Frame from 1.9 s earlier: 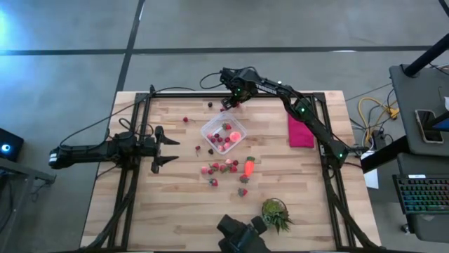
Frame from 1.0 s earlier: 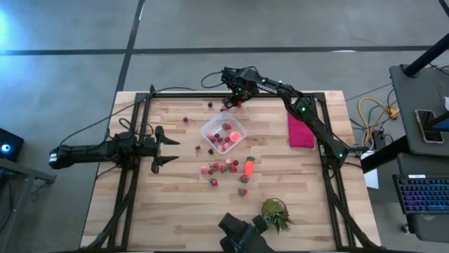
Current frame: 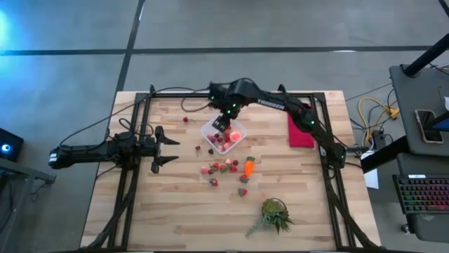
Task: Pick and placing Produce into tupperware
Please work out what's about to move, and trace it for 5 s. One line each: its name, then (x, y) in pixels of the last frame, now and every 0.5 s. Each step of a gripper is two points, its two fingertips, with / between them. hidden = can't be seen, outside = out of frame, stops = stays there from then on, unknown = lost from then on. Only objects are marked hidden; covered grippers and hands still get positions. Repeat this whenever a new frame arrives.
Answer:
robot's right gripper: (223, 125)/(227, 119) (235, 134)/(242, 126) (248, 151)/(257, 144) (246, 176)/(256, 174) (243, 178)/(253, 176) (243, 170)/(253, 167) (245, 167)/(254, 166) (242, 168)/(251, 167) (239, 164)/(248, 162) (241, 165)/(248, 161) (236, 163)/(243, 159)

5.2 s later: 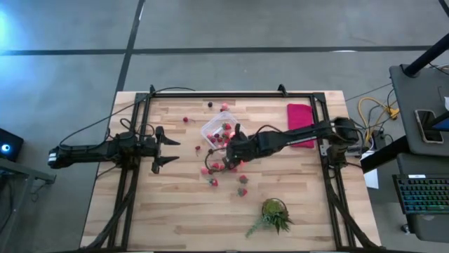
orange toy carrot: (240, 157) (229, 144) (218, 132) stops
red toy strawberry: (243, 192) (243, 192) (243, 192) (243, 192) (243, 192) (243, 192) (232, 180) (231, 179) hidden hidden (231, 179)
robot's right gripper: (231, 157)/(238, 153) (221, 133)/(228, 128) (242, 157)/(252, 148) (238, 177)/(248, 171) (236, 183)/(246, 178) (237, 186)/(246, 181) (242, 193)/(244, 181) (245, 194)/(246, 182) (241, 182)/(242, 171) (243, 183)/(240, 173) (242, 185)/(238, 174)

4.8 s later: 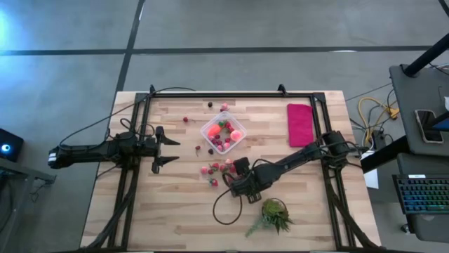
robot's right gripper: (243, 185)/(239, 174) (243, 182)/(240, 172) (243, 183)/(240, 174) (240, 183)/(237, 174) (239, 182)/(237, 173) (239, 181)/(238, 174) (230, 162)/(232, 155) (229, 141)/(232, 134) (225, 145)/(232, 134) (238, 168)/(240, 155) (242, 166)/(239, 155)

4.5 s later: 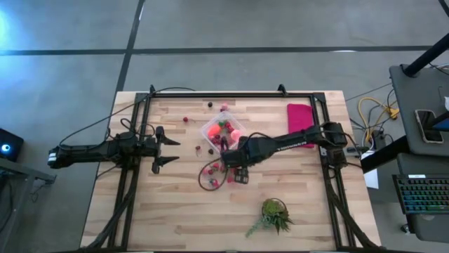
robot's right gripper: (238, 168)/(240, 155) (242, 166)/(239, 155) (239, 168)/(236, 158) (237, 169)/(235, 161) (236, 169)/(235, 162) (237, 169)/(235, 162) (240, 166)/(239, 162) (224, 135)/(226, 130) (225, 144)/(230, 136) (228, 167)/(235, 160) (231, 170)/(239, 165)

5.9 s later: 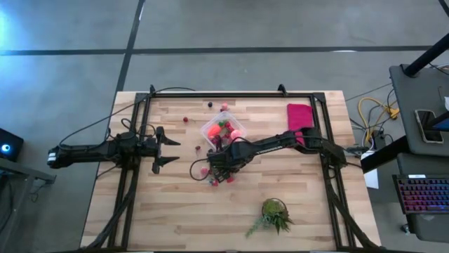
robot's left gripper: (180, 145)/(180, 157) (180, 145)/(180, 157) (180, 145)/(180, 157) (180, 145)/(180, 157) (181, 145)/(180, 157) (180, 145)/(180, 157) (180, 145)/(180, 157) (139, 112)/(138, 106) (174, 128)/(174, 124) stops
robot's right gripper: (226, 173)/(234, 168) (228, 172)/(233, 167) (219, 165)/(224, 160) (220, 137)/(225, 133) (220, 138)/(226, 133) (214, 152)/(220, 147) (207, 165)/(213, 159) (194, 163)/(199, 156) stops

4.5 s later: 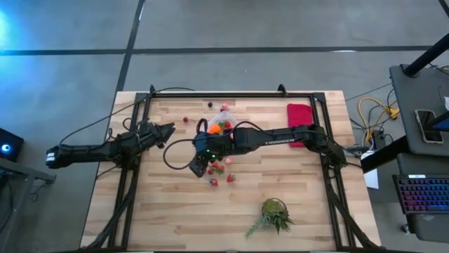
robot's right gripper: (192, 163)/(197, 156) (192, 163)/(197, 156) (188, 154)/(194, 148) (223, 161)/(225, 151) (236, 175)/(235, 165) (234, 175)/(235, 166) (227, 173)/(229, 165) (229, 185)/(226, 177) (231, 183)/(229, 174) (233, 182)/(231, 174) (232, 179)/(231, 172)

